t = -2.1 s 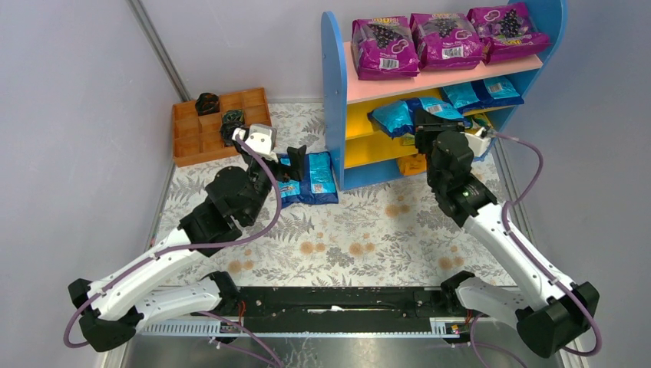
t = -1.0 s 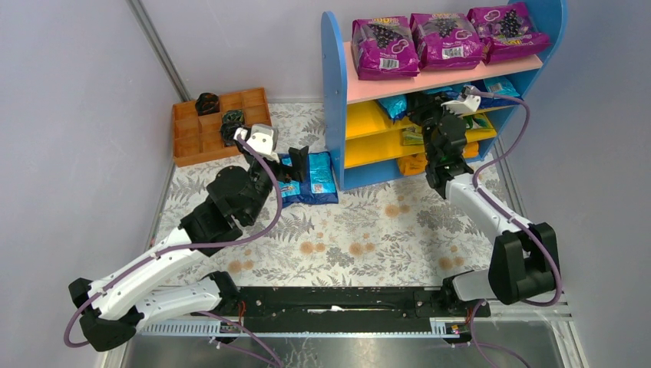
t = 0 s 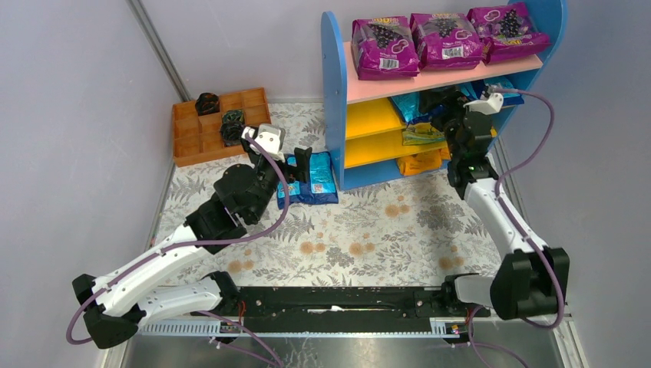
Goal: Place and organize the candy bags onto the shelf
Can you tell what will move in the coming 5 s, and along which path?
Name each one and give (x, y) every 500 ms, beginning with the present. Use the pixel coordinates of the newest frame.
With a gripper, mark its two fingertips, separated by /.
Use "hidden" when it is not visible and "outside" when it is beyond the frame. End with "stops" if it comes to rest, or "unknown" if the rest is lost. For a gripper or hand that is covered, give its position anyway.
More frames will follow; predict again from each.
blue candy bag: (307, 179) (307, 179) (307, 179) (307, 179) (307, 179) (307, 179) (307, 179) (307, 179) (307, 179) (305, 191) (303, 207)
robot's left gripper: (277, 137)/(311, 147) (278, 138)/(311, 147) (279, 138)/(312, 148) (279, 138)/(312, 148) (282, 140)/(315, 149) (285, 165)/(316, 168) (265, 199)/(284, 186) (280, 196)/(294, 182) (289, 195)/(292, 191) (290, 204)/(291, 204) (296, 222)/(296, 222)
robot's right gripper: (423, 91)/(440, 104) (412, 112)/(432, 125) (402, 119)/(412, 125) (402, 114)/(409, 119) (385, 166)/(403, 168) (352, 216)/(368, 216) (353, 213)/(368, 211) (353, 212)/(368, 210) (353, 213)/(368, 213) (352, 214)/(368, 214) (334, 226)/(345, 236)

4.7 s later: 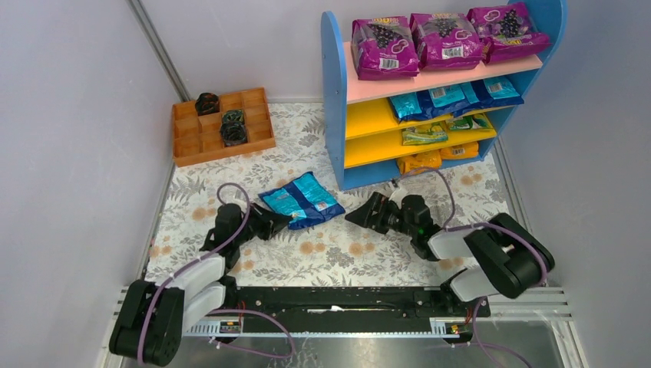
blue candy bag: (302, 201) (303, 212) (305, 215) (308, 218) (325, 229) (363, 226) (388, 195) (399, 161) (395, 140) (396, 130) (393, 121)
robot's left gripper: (291, 218)/(292, 217) (298, 228)/(298, 227) (300, 229)/(300, 229) (301, 237)/(302, 236) (300, 229)/(306, 220) (292, 154)/(305, 152) (289, 132)/(305, 130) (284, 136)/(301, 135) stops
robot's right gripper: (346, 216)/(359, 221) (325, 217)/(334, 232) (311, 205)/(319, 222) (311, 210)/(315, 219) (327, 217)/(331, 220) (365, 220)/(372, 219) (385, 183)/(393, 183) (388, 150)/(396, 152) (400, 122)/(405, 128) (407, 111)/(409, 118) (411, 95)/(411, 102)

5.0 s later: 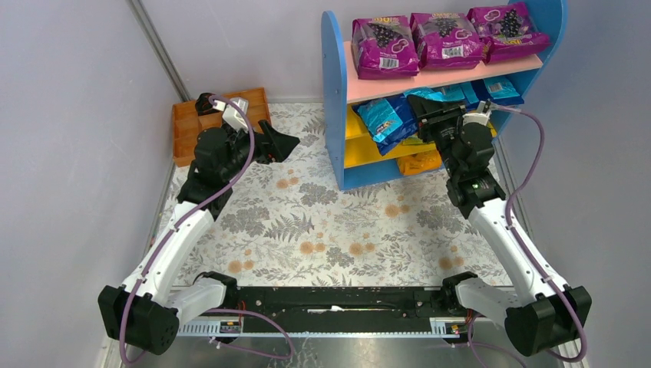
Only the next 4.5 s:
blue candy bag: (393, 120) (385, 115) (379, 110) (375, 104) (372, 101) stops
robot's left gripper: (281, 138)/(298, 138) (281, 138)/(298, 138) (283, 141)/(299, 139) (284, 140)/(300, 139) (285, 140)/(301, 139) (286, 141)/(301, 140) (287, 142)/(302, 140) (288, 142)/(302, 141) (292, 146)/(306, 144) (277, 137)/(298, 141)
robot's right gripper: (410, 95)/(410, 101) (403, 94)/(403, 101) (394, 89)/(394, 95) (377, 79)/(378, 84) (375, 72)/(376, 77) (366, 75)/(368, 80) (363, 84)/(373, 100) (365, 108)/(382, 125) (391, 187)/(416, 191) (442, 179)/(470, 179)

